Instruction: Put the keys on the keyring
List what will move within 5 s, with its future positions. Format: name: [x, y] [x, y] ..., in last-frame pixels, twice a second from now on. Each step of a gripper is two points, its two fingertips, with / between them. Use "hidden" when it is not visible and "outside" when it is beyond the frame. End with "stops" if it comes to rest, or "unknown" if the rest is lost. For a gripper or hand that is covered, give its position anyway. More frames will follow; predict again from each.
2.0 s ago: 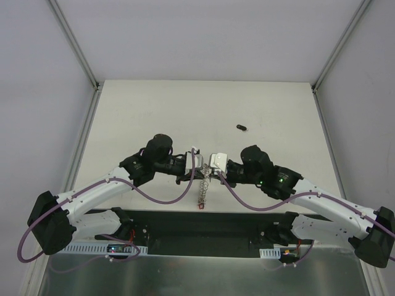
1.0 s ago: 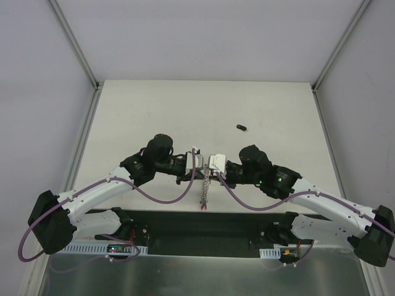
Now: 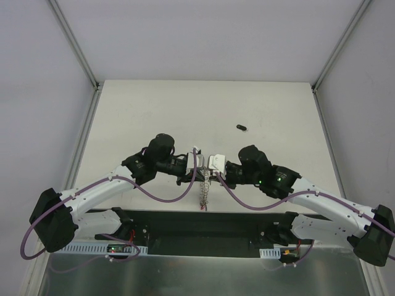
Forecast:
metal disc with keyrings: [205, 184] [205, 187] [205, 188] [206, 185] [206, 181] [207, 178] [208, 176] stops
key with red tag: [202, 207] [205, 210] [202, 211] [204, 207] [207, 203] [210, 200] [210, 198] [209, 198] [208, 198] [204, 199] [209, 196]
key with blue tag: [206, 207] [207, 209] [204, 210] [207, 207] [210, 203] [214, 199] [214, 197] [212, 196] [212, 196] [207, 198] [211, 195]
robot's left gripper: [206, 179]/[206, 180] [206, 181]/[206, 181] [207, 181]/[206, 181] [209, 176]/[209, 177] [210, 174]/[210, 174] [210, 170]/[210, 171] [210, 167]/[210, 168] [210, 168]/[210, 168] [210, 168]/[210, 168] [210, 164]/[210, 164] [214, 160]/[214, 160]
robot's right gripper: [209, 178]/[209, 178] [208, 181]/[208, 181] [208, 181]/[208, 181] [210, 178]/[210, 177] [211, 175]/[212, 174] [211, 174]/[212, 171] [217, 169]/[218, 164] [213, 173]/[215, 166] [213, 173]/[213, 169] [213, 171]/[213, 170] [213, 169]/[213, 169]

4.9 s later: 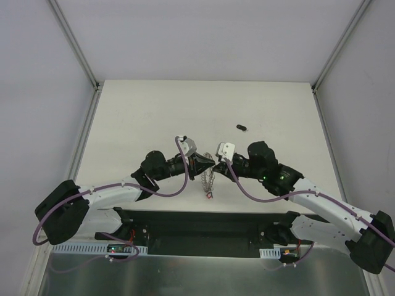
metal disc with keyrings: [208, 173] [209, 180] [209, 184] [209, 185] [209, 185] [207, 184] [205, 181] [205, 179] [205, 176] [204, 179] [204, 182]
key with red tag: [209, 195] [210, 201] [210, 204] [210, 205] [210, 205] [208, 205] [199, 202] [197, 200] [202, 197] [206, 199] [209, 201]
key with blue tag: [212, 195] [205, 199] [201, 203] [202, 205] [203, 206] [202, 207] [200, 203] [201, 199] [207, 196] [210, 199] [213, 201]
key with black tag: [212, 170] [214, 175] [214, 179] [215, 180] [214, 181] [210, 179] [207, 176] [208, 172] [209, 169] [210, 172] [210, 175]
robot's left gripper: [214, 160]/[215, 161] [207, 155]/[209, 160] [207, 165]/[209, 170] [212, 173]/[212, 176] [211, 177]/[211, 178] [209, 174]/[209, 175] [205, 169]/[205, 169] [206, 165]/[206, 166] [205, 160]/[206, 161] [201, 159]/[205, 163] [200, 162]/[203, 168]

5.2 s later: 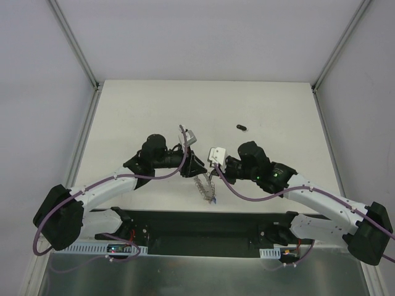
metal disc with keyrings: [204, 183] [204, 184] [202, 180] [197, 173] [199, 175] [202, 178] [204, 177] stops
key with red tag: [210, 201] [211, 201] [210, 197] [205, 192] [210, 193] [217, 193] stops
key with blue tag: [214, 200] [216, 199] [214, 196] [207, 192] [211, 192] [218, 191] stops
key with black tag: [210, 176] [211, 177] [209, 175] [204, 171] [203, 170] [205, 172] [206, 172] [208, 172] [209, 172] [210, 171] [211, 170]
robot's left gripper: [205, 164]/[207, 170] [208, 170]/[209, 173] [208, 173]/[208, 173] [200, 163]/[200, 163] [200, 162]/[200, 162] [203, 167]/[203, 168] [204, 166]/[204, 167] [205, 166]/[206, 166] [206, 164]/[206, 165] [205, 160]/[206, 160] [206, 160]/[207, 161]
robot's right gripper: [211, 173]/[211, 173] [212, 173]/[212, 173] [212, 173]/[212, 173] [211, 173]/[211, 172] [210, 173]/[212, 168] [210, 169]/[212, 163] [208, 172]/[210, 166] [208, 168]/[210, 164] [208, 167]/[208, 167] stops

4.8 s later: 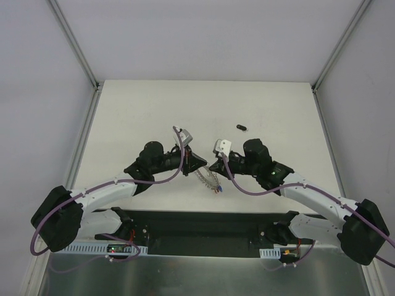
metal disc with keyrings: [206, 175] [207, 178] [206, 181] [206, 182] [206, 182] [206, 183] [205, 183] [204, 184] [204, 185] stops
key with red tag: [216, 191] [215, 194] [217, 195] [218, 195] [219, 195] [219, 196] hidden hidden hidden [214, 200] [214, 200]
key with blue tag: [220, 189] [219, 191] [221, 193] [222, 193] [222, 193] [222, 194] [221, 195] [220, 196] [220, 197] stops
robot's left gripper: [206, 160]/[207, 160] [203, 160]/[205, 162] [200, 159]/[204, 165] [207, 167]/[208, 169] [207, 167]/[208, 168] [207, 166]/[209, 168] [207, 166]/[209, 168] [207, 170]/[209, 171] [206, 169]/[208, 171] [209, 171]/[211, 172] [209, 172]/[209, 172]

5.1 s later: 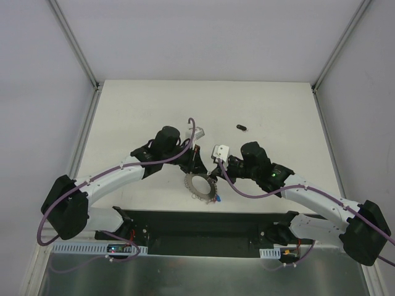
metal disc with keyrings: [201, 186] [202, 183] [204, 179] [204, 176] [202, 173] [200, 170] [200, 169] [200, 169] [199, 168] [201, 169] [204, 170]
key with red tag: [214, 200] [218, 195] [217, 193] [211, 196] [206, 195] [207, 189] [210, 185] [210, 184] [210, 183] [205, 182] [196, 182]
key with blue tag: [218, 198] [219, 195] [216, 194] [212, 195] [209, 193] [210, 186] [214, 182] [214, 181] [214, 179] [208, 179] [198, 180]
key with black tag: [213, 177] [212, 175] [211, 171] [209, 168] [205, 167] [204, 165] [204, 164] [203, 164] [202, 164] [205, 165] [211, 165]
robot's left gripper: [207, 170]/[208, 170] [206, 166]/[206, 167] [205, 164]/[206, 164] [204, 164]/[205, 164] [201, 160]/[201, 160] [201, 158]/[201, 158] [201, 156]/[201, 157] [200, 156]/[201, 156] [200, 155]/[200, 155] [197, 152]/[198, 152] [199, 151]/[199, 151]
robot's right gripper: [212, 173]/[212, 172] [210, 172]/[210, 172] [209, 170]/[209, 170] [209, 165]/[209, 165] [207, 168]/[207, 168] [206, 166]/[207, 163] [202, 157]/[204, 152] [201, 159]/[203, 157] [202, 159]/[202, 159] [205, 160]/[205, 159] [206, 158]/[206, 158]

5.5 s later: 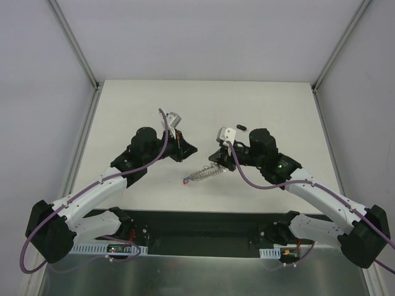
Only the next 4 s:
metal disc with keyrings: [207, 172] [217, 183] [216, 184] [207, 176] [191, 162] [177, 149] stops
key with red tag: [186, 181] [194, 173] [195, 172] [186, 165] [170, 154] [156, 144] stops
key with blue tag: [186, 180] [194, 182] [194, 182] [186, 176] [170, 166] [157, 157] stops
key with black tag: [218, 166] [207, 204] [206, 207] [199, 199] [186, 184] [175, 171] stops
robot's left gripper: [197, 148]/[197, 148] [192, 148]/[197, 151] [163, 136]/[182, 143] [141, 139]/[163, 146] [132, 140]/[156, 147] [128, 139]/[152, 145] [117, 138]/[142, 141] [110, 141]/[135, 140] [113, 142]/[137, 140]
robot's right gripper: [209, 158]/[209, 158] [215, 158]/[216, 156] [223, 182]/[232, 176] [224, 198]/[234, 194] [200, 180]/[211, 177] [199, 141]/[212, 141] [250, 119]/[272, 124] [275, 132]/[298, 138] [262, 134]/[284, 139]

